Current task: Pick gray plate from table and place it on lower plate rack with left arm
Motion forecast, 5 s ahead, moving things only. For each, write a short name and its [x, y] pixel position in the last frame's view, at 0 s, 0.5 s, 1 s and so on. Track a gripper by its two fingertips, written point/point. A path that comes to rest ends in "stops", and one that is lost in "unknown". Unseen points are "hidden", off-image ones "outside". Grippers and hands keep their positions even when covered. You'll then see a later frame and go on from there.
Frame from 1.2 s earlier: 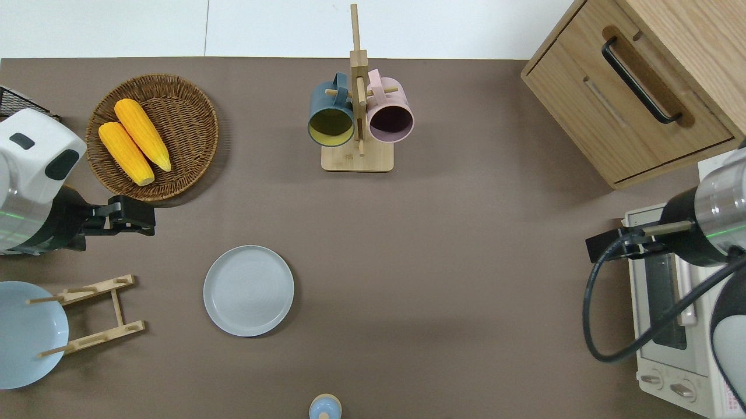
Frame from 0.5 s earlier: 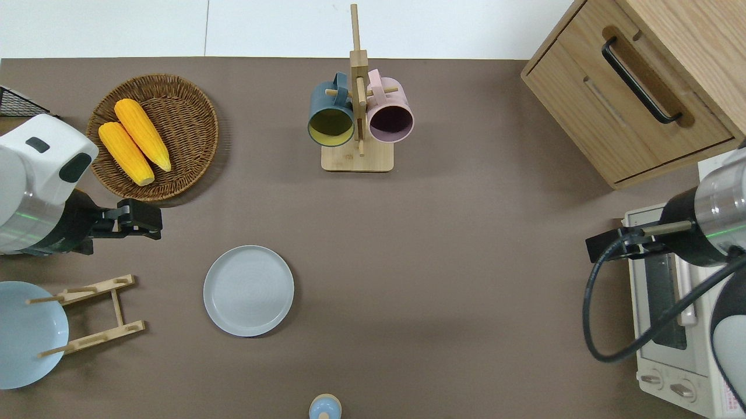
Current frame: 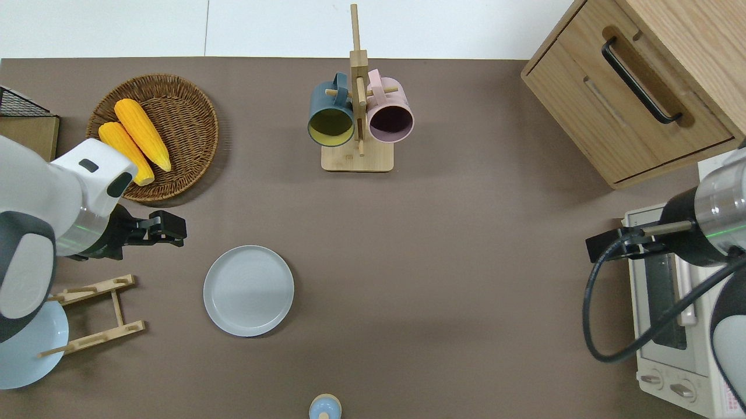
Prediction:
gray plate: [248, 291] [248, 291] [248, 291] [248, 291] [248, 291] [249, 291] [249, 289] [248, 280] [230, 271] [174, 282] [104, 302]
robot's left gripper: [179, 241]/[123, 254] [198, 267]/[148, 279] [211, 290]/[166, 301] [220, 304]/[178, 315] [226, 302]/[186, 313] [220, 302]/[199, 309] [213, 304]/[210, 305] [209, 291]/[208, 292] [188, 282]/[187, 282] [124, 292]/[123, 292] [40, 313]/[38, 313]

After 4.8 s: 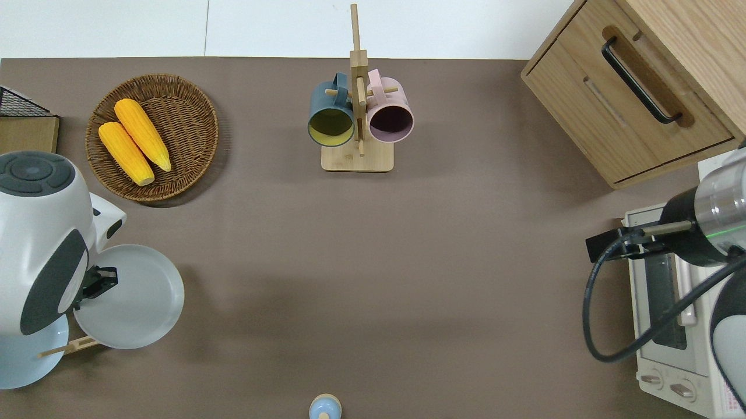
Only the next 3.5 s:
gray plate: [129, 296] [66, 311] [62, 309] [72, 308] [83, 313] stops
robot's left gripper: [75, 307]/[72, 307] [6, 318]/[4, 318] [8, 322]/[5, 323] [29, 321]/[27, 322] [62, 318]/[26, 329] [99, 307]/[42, 322] [140, 271]/[76, 295] [155, 254]/[89, 277]

